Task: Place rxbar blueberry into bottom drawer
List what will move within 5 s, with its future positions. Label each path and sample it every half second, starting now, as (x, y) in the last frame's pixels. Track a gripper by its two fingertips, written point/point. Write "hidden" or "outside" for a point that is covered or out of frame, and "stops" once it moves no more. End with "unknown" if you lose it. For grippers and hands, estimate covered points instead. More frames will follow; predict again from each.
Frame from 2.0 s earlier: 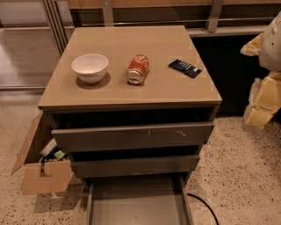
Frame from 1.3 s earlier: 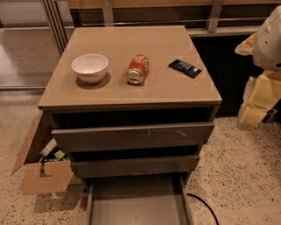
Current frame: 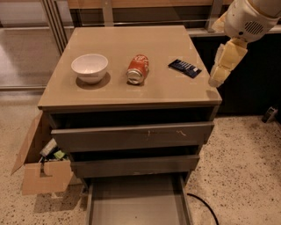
robot gripper with yellow fingers: (213, 85)/(212, 28) (208, 82)/(208, 28) (205, 76)/(206, 27) (202, 76)/(204, 30) (199, 75)/(202, 33) (194, 75)/(198, 36) (186, 76)/(190, 40) (180, 78)/(185, 45) (178, 80)/(185, 47) (179, 82)/(186, 50) (181, 85)/(188, 54)

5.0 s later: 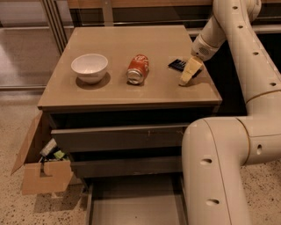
dark blue RXBAR blueberry bar: (185, 69) (185, 69) (185, 69) (183, 70) (181, 73) (181, 74) (181, 74) (183, 71) (187, 62) (192, 52) (191, 47)
robot gripper with yellow fingers: (181, 85)/(188, 54) (181, 85)/(188, 56) (180, 83)/(187, 60) (181, 82)/(185, 66) (181, 81)/(184, 70) (181, 81)/(184, 71) (181, 81)/(184, 71) (182, 77)/(185, 68) (187, 68)/(189, 58) (191, 59)/(193, 47) (191, 55)/(193, 43)

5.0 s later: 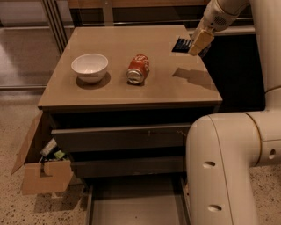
dark blue RXBAR blueberry bar: (191, 47) (201, 53) (207, 65) (203, 61) (203, 58) (211, 52) (220, 47) (231, 56) (238, 63) (234, 81) (210, 118)
robot gripper with yellow fingers: (191, 55)/(193, 43) (200, 60)/(202, 47) (206, 73)/(208, 60) (202, 69)/(205, 55) (202, 68)/(205, 52) (211, 62)/(215, 43) (220, 58)/(224, 35) (230, 70)/(235, 43) (237, 79)/(241, 50) (233, 97)/(238, 68) (210, 132)/(214, 105)

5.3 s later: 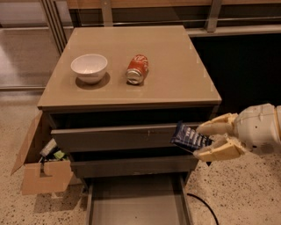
dark blue RXBAR blueberry bar: (194, 142) (186, 152) (178, 161) (166, 171) (151, 180) (146, 181) (136, 186) (137, 199) (146, 215) (147, 220) (148, 217)
robot gripper with yellow fingers: (195, 155)/(198, 130) (187, 163)/(189, 139) (180, 172)/(181, 148) (168, 180)/(168, 159) (153, 188)/(153, 171) (147, 189)/(148, 173) (137, 194)/(138, 179) (136, 206)/(137, 192) (143, 222)/(145, 208) (148, 223)/(148, 210) (148, 223)/(149, 207)

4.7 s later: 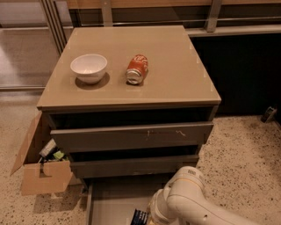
dark blue RXBAR blueberry bar: (148, 221) (147, 215) (149, 211) (152, 208) (154, 207) (155, 206) (151, 204) (148, 202) (146, 203) (153, 208) (155, 209)
robot gripper with yellow fingers: (150, 223)/(149, 211) (148, 223)/(148, 205) (149, 220)/(150, 202) (152, 217)/(154, 200) (154, 215)/(157, 199) (155, 214)/(158, 199) (151, 211)/(153, 198) (148, 209)/(149, 196) (146, 209)/(147, 197) (153, 213)/(154, 203) (154, 214)/(157, 204)

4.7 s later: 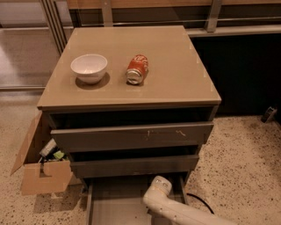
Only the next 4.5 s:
dark blue RXBAR blueberry bar: (156, 210) (155, 209) (154, 207) (153, 206) (152, 207) (151, 207) (151, 207) (151, 206) (153, 206) (154, 207)
robot gripper with yellow fingers: (155, 215)/(157, 204) (154, 214)/(156, 203) (153, 213)/(156, 202) (152, 212)/(156, 202) (151, 212)/(155, 203) (150, 213)/(154, 203) (150, 213)/(153, 203) (150, 212)/(154, 202) (149, 215)/(156, 198) (148, 220)/(157, 194)

